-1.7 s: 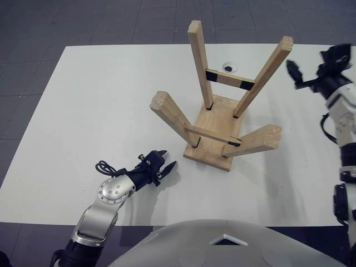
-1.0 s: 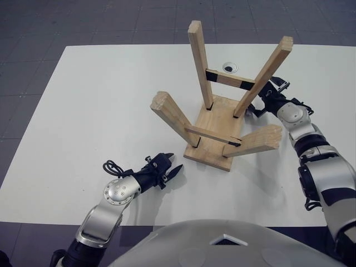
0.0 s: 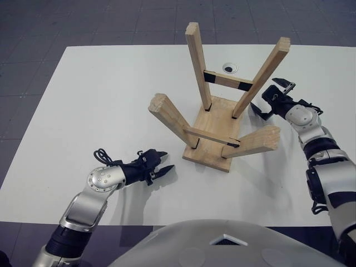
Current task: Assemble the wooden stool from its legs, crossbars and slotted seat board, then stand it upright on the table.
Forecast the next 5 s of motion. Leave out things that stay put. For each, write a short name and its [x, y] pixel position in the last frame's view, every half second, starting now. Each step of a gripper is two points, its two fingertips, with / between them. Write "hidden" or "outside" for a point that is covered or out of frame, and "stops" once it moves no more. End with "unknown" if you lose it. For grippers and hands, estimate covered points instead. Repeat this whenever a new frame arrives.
wooden stool: [215, 113] [211, 117] [206, 120] [200, 113] [199, 113] [195, 112] [195, 121] [189, 132] [216, 133] [211, 144] [208, 135]
left gripper: [167, 153]/[175, 165] [172, 154]/[180, 165] [177, 156]/[185, 166] [140, 131]/[147, 141] [154, 155]/[157, 168] [160, 145]/[165, 156] [150, 136]/[158, 145] [146, 135]/[152, 146] [163, 137]/[171, 146] [166, 132]/[173, 141] [161, 129]/[170, 142]
right gripper: [272, 79]/[250, 102] [263, 78]/[243, 104] [254, 78]/[236, 106] [258, 85]/[241, 112] [263, 86]/[246, 112] [247, 80]/[231, 106] [249, 103]/[236, 132] [244, 132]/[234, 162] [268, 127]/[258, 161] [258, 145]/[251, 179] [268, 131]/[266, 170]

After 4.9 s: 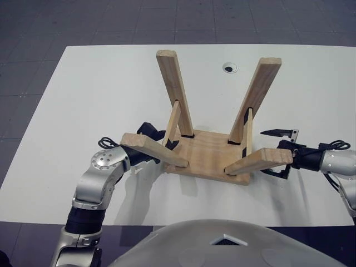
wooden stool: [208, 135] [208, 135] [208, 135] [208, 135] [208, 135] [207, 132] [207, 133] [207, 129] [208, 131] [210, 141] [210, 152]
left gripper: [170, 131]/[179, 141] [126, 121]/[136, 147] [97, 114]/[107, 153] [128, 116]/[134, 157] [148, 123]/[151, 157] [150, 132]/[151, 150] [152, 136]/[154, 153] [159, 132]/[161, 149] [161, 137]/[163, 155] [160, 150]/[160, 168] [152, 150]/[152, 171]
right gripper: [260, 133]/[259, 170] [300, 125]/[293, 168] [324, 121]/[313, 168] [286, 131]/[280, 181] [256, 137]/[254, 183] [248, 147]/[247, 169] [243, 150]/[243, 165] [240, 147]/[239, 162] [243, 149]/[242, 164] [247, 156]/[247, 172] [250, 157]/[254, 173]

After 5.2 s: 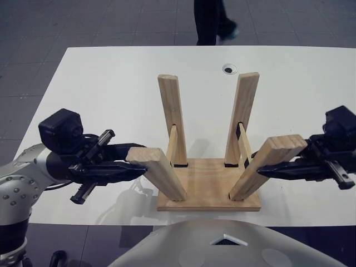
wooden stool: [210, 157] [212, 164] [219, 169] [219, 171] [222, 170] [229, 166] stops
left gripper: [147, 147]/[148, 170] [145, 120]/[150, 132] [168, 139]/[171, 145] [166, 139]/[168, 140] [141, 121]/[142, 120] [144, 134]/[145, 134] [147, 140]/[144, 143] [150, 148]/[147, 155] [149, 185]/[147, 196] [162, 167]/[160, 186] [170, 172]/[167, 198]
right gripper: [251, 155]/[257, 171] [254, 125]/[261, 133] [254, 114]/[259, 113] [250, 115]/[255, 113] [252, 117]/[258, 113] [264, 117]/[269, 114] [285, 116]/[279, 108] [310, 117]/[317, 126] [318, 165]/[314, 204] [303, 189]/[305, 230] [284, 176]/[285, 220]

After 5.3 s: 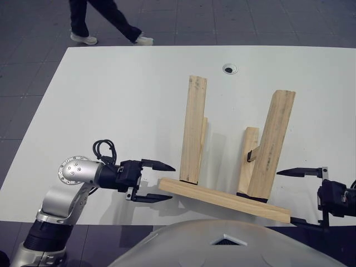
wooden stool: [230, 166] [227, 162] [225, 159] [219, 151] [215, 147] [214, 146] [212, 144] [207, 154] [210, 135] [209, 110] [208, 101]
left gripper: [176, 170]/[172, 197] [177, 176]/[175, 191] [177, 175]/[176, 191] [174, 174]/[174, 189] [169, 169]/[170, 185] [163, 161]/[165, 180] [157, 154]/[161, 175] [150, 154]/[155, 170] [152, 131]/[158, 129] [152, 100]/[158, 87] [147, 99]/[152, 81]
right gripper: [276, 173]/[278, 217] [272, 195]/[275, 225] [264, 185]/[263, 214] [257, 178]/[255, 200] [256, 173]/[254, 191] [259, 168]/[256, 187] [263, 162]/[257, 183] [270, 161]/[268, 177] [275, 130]/[275, 129] [270, 98]/[271, 84] [267, 91]/[268, 71]

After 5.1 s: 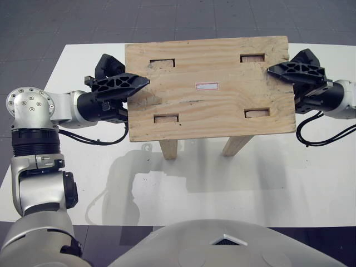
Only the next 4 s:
left gripper: [146, 100]/[150, 81] [139, 102]/[125, 88] [110, 81]/[92, 88] [61, 0]/[93, 0] [67, 0]/[100, 0] [96, 42]/[127, 35] [109, 70]/[138, 68] [109, 79]/[138, 78] [106, 83]/[137, 82]
right gripper: [267, 90]/[267, 70] [279, 88]/[296, 63] [305, 65]/[333, 56] [261, 0]/[236, 0] [216, 40]/[189, 80] [314, 10]/[272, 23] [307, 71]/[271, 74] [299, 91]/[264, 93] [296, 93]/[260, 97]

